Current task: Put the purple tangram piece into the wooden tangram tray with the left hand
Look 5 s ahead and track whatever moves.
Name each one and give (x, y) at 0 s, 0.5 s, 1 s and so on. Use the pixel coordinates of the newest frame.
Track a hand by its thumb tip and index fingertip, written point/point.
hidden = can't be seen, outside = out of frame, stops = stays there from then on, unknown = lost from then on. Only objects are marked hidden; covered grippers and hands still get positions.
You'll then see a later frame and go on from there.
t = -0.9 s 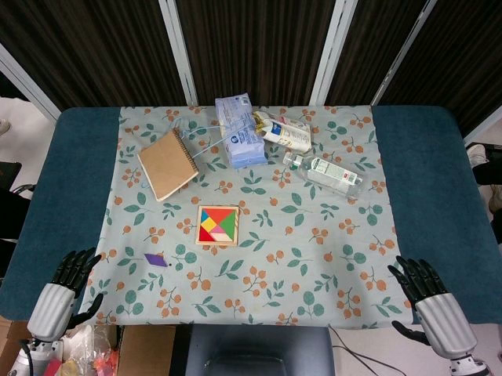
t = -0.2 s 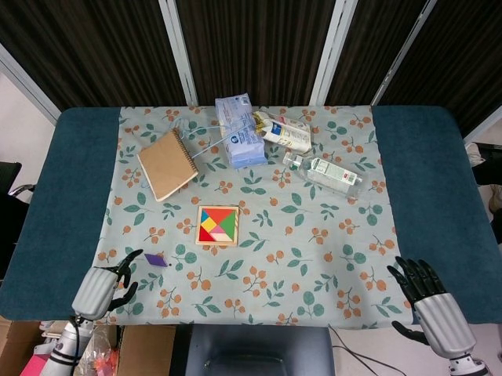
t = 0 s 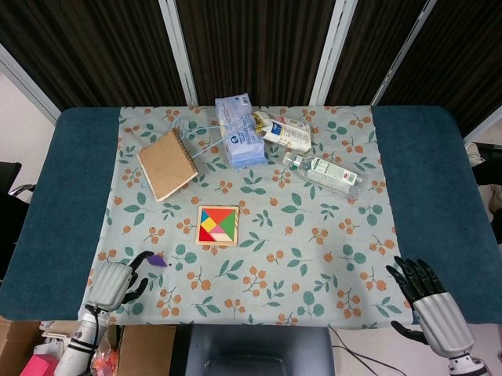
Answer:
purple tangram piece: (156, 260) (156, 260) (156, 260) (157, 255) (183, 239) (210, 235) (219, 235) stops
left robot hand: (147, 278)/(153, 253) (157, 268)/(162, 249) (152, 266)/(155, 254) (153, 260)/(155, 249) (180, 244)/(181, 234) (207, 239)/(207, 229) (215, 240)/(215, 230) (220, 240)/(220, 230) (219, 240)/(220, 230) (216, 240)/(217, 229) (214, 242)/(216, 230)
right robot hand: (391, 322)/(386, 266) (392, 322)/(387, 266) (394, 323)/(388, 266) (393, 323)/(388, 266) (394, 323)/(390, 265) (398, 323)/(394, 265) (400, 324)/(396, 265) (403, 324)/(400, 264) stops

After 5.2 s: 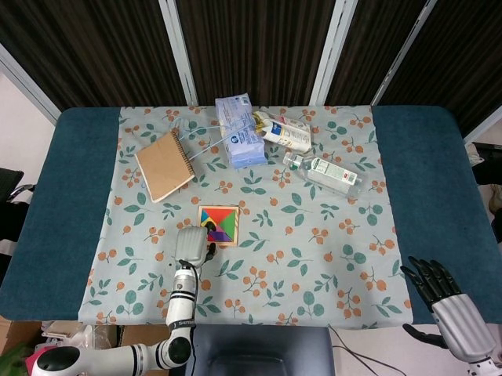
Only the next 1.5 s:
left robot hand: (213, 243)/(215, 230) (213, 245)/(216, 233) (215, 245)/(217, 215) (155, 275)/(159, 239)

